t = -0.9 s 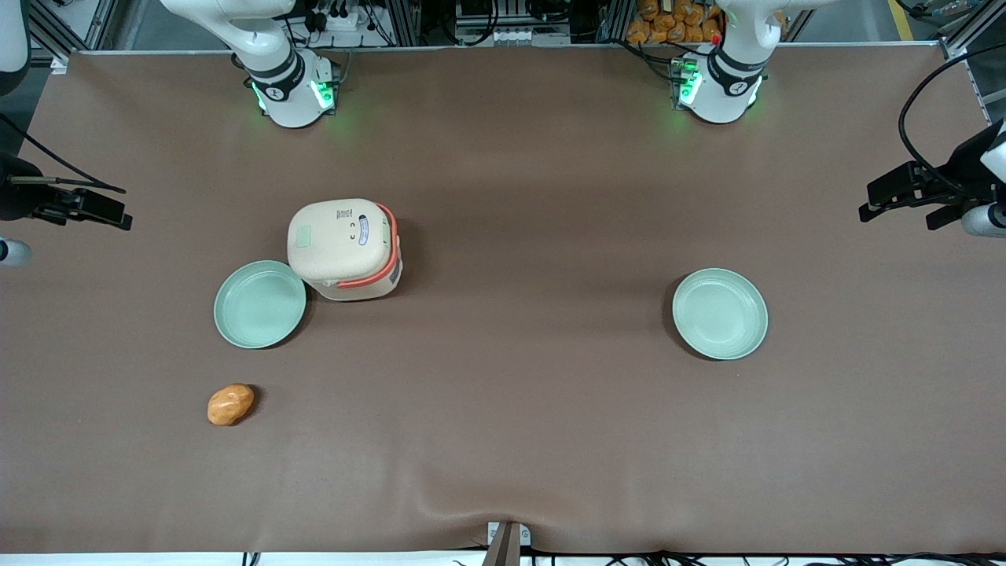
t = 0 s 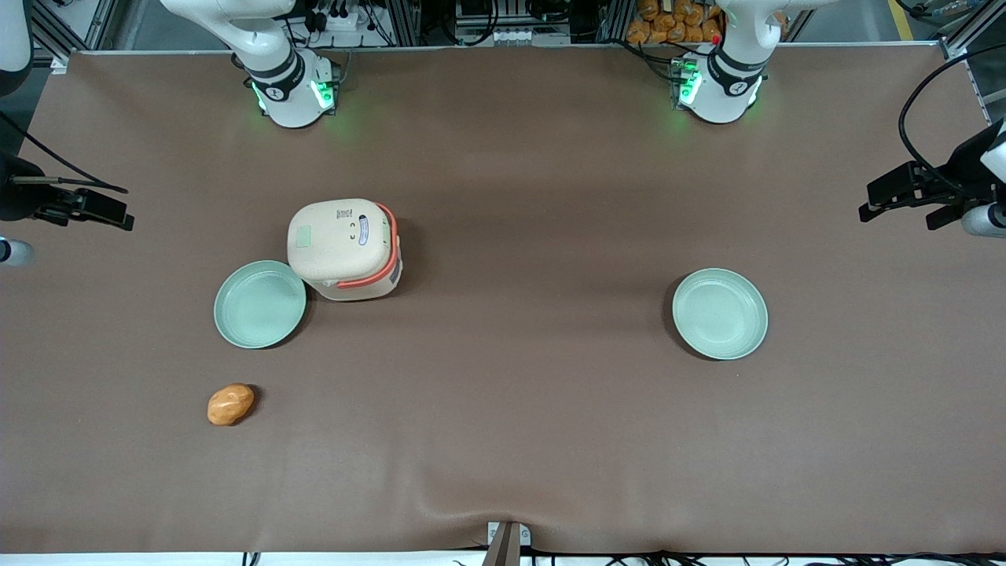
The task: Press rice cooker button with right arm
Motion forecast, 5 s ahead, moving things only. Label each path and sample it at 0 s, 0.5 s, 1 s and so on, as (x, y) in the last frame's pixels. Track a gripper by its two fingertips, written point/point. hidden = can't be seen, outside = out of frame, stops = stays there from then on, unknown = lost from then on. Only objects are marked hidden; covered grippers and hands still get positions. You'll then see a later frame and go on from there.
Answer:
gripper: (71, 221)/(130, 225) (80, 222)/(140, 224) (140, 215)/(199, 209) (217, 226)/(248, 221) (276, 225)/(277, 225) (294, 219)/(295, 219) (302, 228)/(303, 228) (303, 230)/(304, 229) (304, 231)/(307, 231) (285, 245)/(308, 243) (238, 255)/(291, 247)

